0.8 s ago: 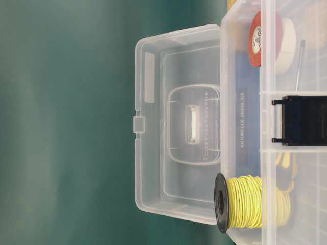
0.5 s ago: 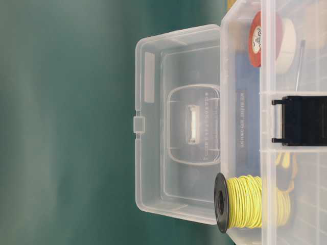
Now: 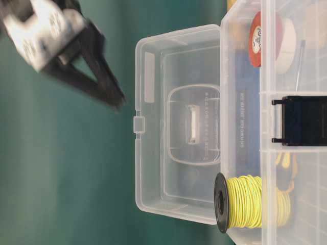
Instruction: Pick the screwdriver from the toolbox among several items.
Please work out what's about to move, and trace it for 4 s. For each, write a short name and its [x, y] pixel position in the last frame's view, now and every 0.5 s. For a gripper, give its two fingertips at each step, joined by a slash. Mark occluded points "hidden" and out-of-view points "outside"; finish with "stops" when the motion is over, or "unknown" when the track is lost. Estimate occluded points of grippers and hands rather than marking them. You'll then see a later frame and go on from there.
yellow and black screwdriver: [292, 130] [292, 130] [275, 128] [182, 118] [158, 113] hidden hidden hidden hidden
black robot gripper: [119, 109]/[125, 102] [213, 138]/[213, 132] [272, 159]/[268, 153] [175, 145]/[176, 137] [149, 143]/[152, 132] outside outside outside [118, 48]/[124, 32]

